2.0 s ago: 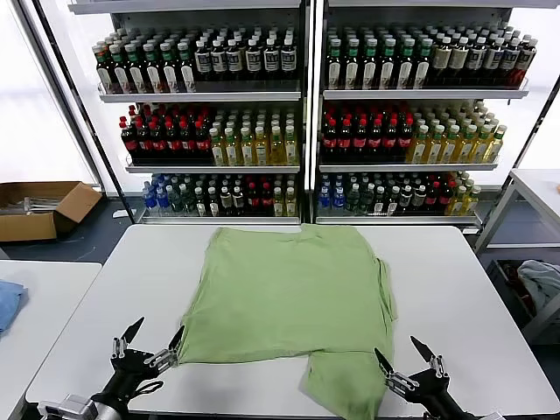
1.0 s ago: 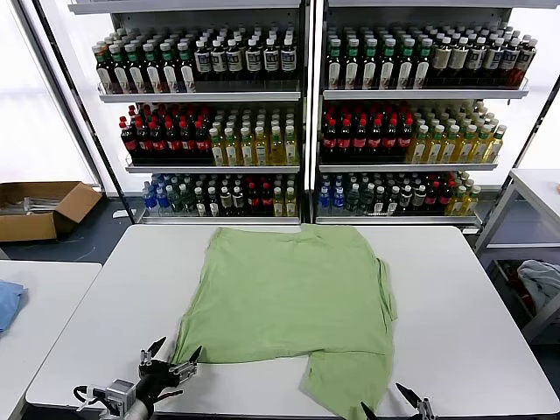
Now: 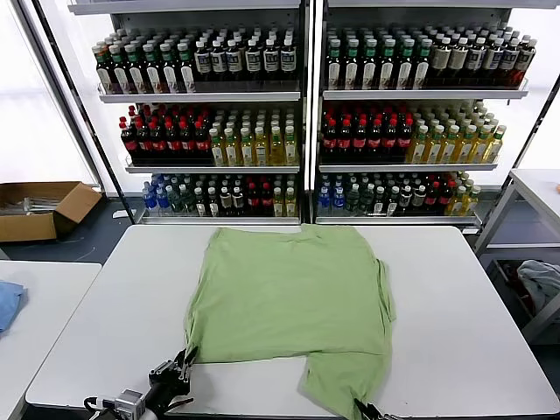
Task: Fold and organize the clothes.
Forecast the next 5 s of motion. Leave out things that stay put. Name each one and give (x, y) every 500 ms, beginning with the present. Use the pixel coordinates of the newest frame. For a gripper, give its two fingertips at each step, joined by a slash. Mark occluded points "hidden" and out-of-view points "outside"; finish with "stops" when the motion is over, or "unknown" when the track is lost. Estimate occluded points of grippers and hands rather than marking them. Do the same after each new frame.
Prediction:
green polo shirt: (295, 305) (289, 310) (285, 308) (284, 296) (283, 284) stops
robot's left gripper: (191, 351)/(195, 352) (185, 351)/(187, 352) (174, 339)/(176, 340) (172, 317)/(174, 317) (179, 299)/(181, 299) (176, 285)/(189, 287) (156, 288)/(187, 291) (162, 305)/(194, 308) (164, 306)/(195, 308) (177, 307)/(192, 309) (186, 315)/(188, 315)
robot's right gripper: (356, 396)/(354, 398) (359, 386)/(357, 387) (365, 361)/(363, 361) (371, 316)/(369, 316) (366, 280)/(364, 280) (364, 269)/(353, 270) (391, 274)/(363, 276) (392, 309)/(360, 314) (370, 323)/(348, 327) (359, 330)/(354, 331) (363, 328)/(361, 328)

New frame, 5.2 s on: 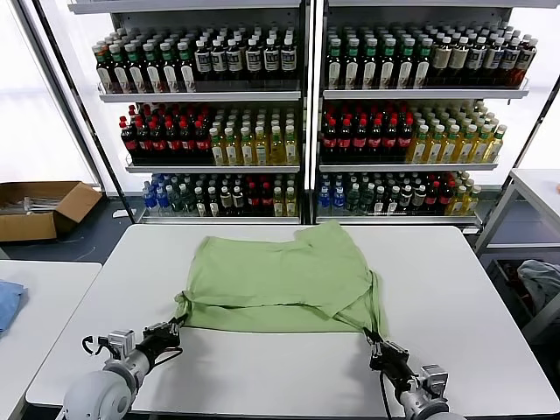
green polo shirt: (281, 286) (280, 291) (278, 296) (277, 299) (278, 299) (279, 302) (277, 313) (271, 324) (267, 328) stops
robot's left gripper: (184, 320)/(186, 320) (182, 335)/(184, 335) (179, 339)/(181, 339) (182, 340)/(184, 340) (182, 341)/(184, 341) (175, 340)/(177, 341) (159, 343)/(161, 344) (146, 355)/(151, 356) (115, 349)/(143, 352) (110, 315)/(145, 319) (136, 286)/(166, 290)
robot's right gripper: (367, 329)/(365, 329) (376, 337)/(374, 337) (378, 350)/(375, 351) (381, 334)/(360, 336) (371, 330)/(360, 331) (371, 337)/(369, 337) (378, 357)/(376, 357) (387, 373)/(381, 374) (401, 342)/(374, 346) (385, 278)/(356, 283) (361, 249)/(334, 253)

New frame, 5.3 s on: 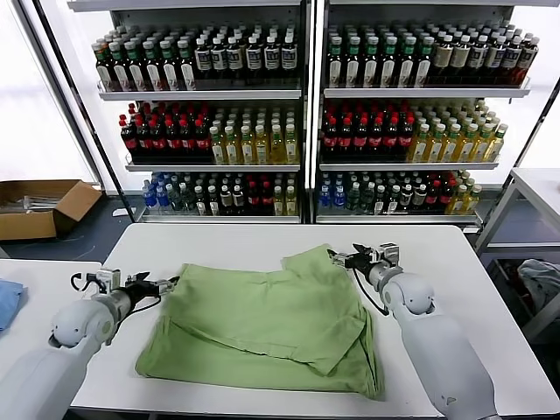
green polo shirt: (267, 328) (267, 328) (265, 328) (263, 328) (263, 329) (263, 331) (263, 345) (266, 348) stops
robot's left gripper: (152, 273)/(181, 277) (170, 264)/(197, 268) (184, 269)/(200, 272) (191, 273)/(193, 273) (189, 265)/(190, 266) (179, 281)/(181, 281) (172, 308)/(174, 309) (152, 316)/(168, 321) (140, 319)/(175, 324) (150, 337)/(182, 337) (165, 342)/(176, 341)
robot's right gripper: (352, 246)/(326, 250) (341, 252)/(316, 257) (330, 254)/(316, 257) (324, 252)/(322, 253) (332, 245)/(331, 245) (349, 266)/(347, 266) (360, 305)/(358, 305) (379, 314)/(370, 316) (443, 307)/(413, 307) (463, 309)/(429, 308) (464, 309)/(430, 308)

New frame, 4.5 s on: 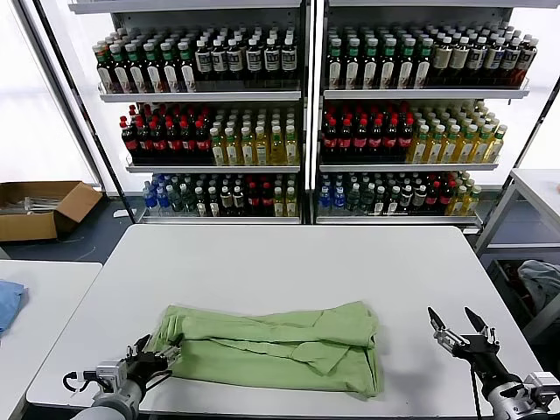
green polo shirt: (270, 348) (270, 348) (227, 344) (169, 330) (185, 331) (201, 335) (208, 338) stops
robot's left gripper: (150, 337)/(182, 337) (165, 342)/(176, 341) (122, 328)/(124, 327) (73, 282)/(75, 282) (125, 275)/(128, 274) (185, 291)/(187, 290) (235, 320)/(238, 320) (247, 331)/(266, 328) (220, 319)/(251, 313) (145, 307)/(179, 301) (141, 327)/(175, 320)
robot's right gripper: (463, 309)/(429, 308) (464, 309)/(430, 308) (468, 309)/(433, 307) (459, 306)/(425, 304) (448, 308)/(414, 307) (439, 314)/(405, 314) (433, 319)/(400, 319) stops

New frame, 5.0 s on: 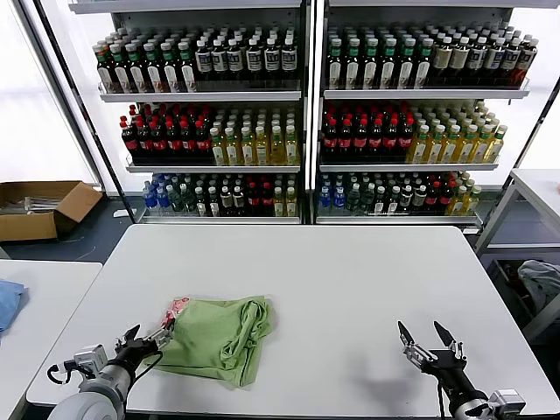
green polo shirt: (210, 339) (212, 339) (200, 339) (131, 336) (88, 323) (118, 315) (185, 334) (218, 340) (223, 340) (223, 340) (219, 342)
robot's left gripper: (141, 327)/(175, 320) (161, 330)/(178, 326) (167, 330)/(169, 329) (90, 321)/(92, 320) (38, 283)/(41, 282) (121, 285)/(124, 284) (233, 315)/(235, 314) (275, 318)/(285, 316) (236, 302)/(266, 296) (183, 295)/(217, 286) (171, 300)/(206, 289)
robot's right gripper: (432, 323)/(398, 322) (433, 323)/(399, 323) (434, 323)/(399, 322) (436, 320)/(402, 319) (436, 319)/(402, 318) (439, 315)/(404, 314) (440, 315)/(404, 315) (420, 313)/(384, 315) (353, 321)/(322, 325) (279, 334)/(255, 341) (263, 343)/(256, 346)

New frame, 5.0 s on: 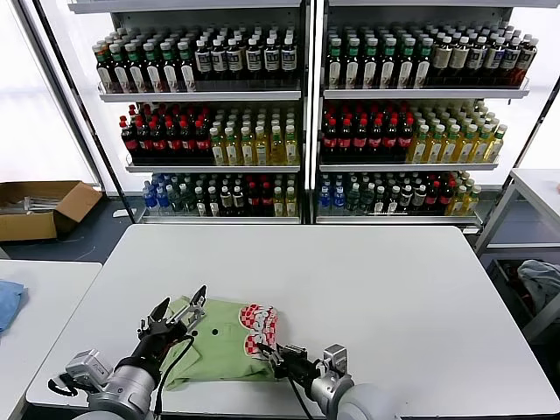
green polo shirt: (219, 342) (272, 342) (310, 337) stops
robot's left gripper: (171, 300)/(206, 289) (172, 302)/(206, 290) (180, 303)/(214, 291) (183, 302)/(217, 292) (183, 304)/(218, 295) (188, 304)/(222, 295) (184, 306)/(218, 296) (172, 297)/(207, 288) (133, 290)/(172, 285) (107, 292)/(151, 291) (99, 294)/(146, 296)
robot's right gripper: (263, 343)/(256, 346) (315, 345)/(312, 346) (367, 331)/(354, 336) (363, 308)/(331, 318) (353, 325)/(322, 335) (337, 302)/(305, 312) (325, 310)/(294, 321) (366, 273)/(331, 281) (423, 282)/(386, 287) (449, 300)/(410, 304) (451, 307)/(413, 311)

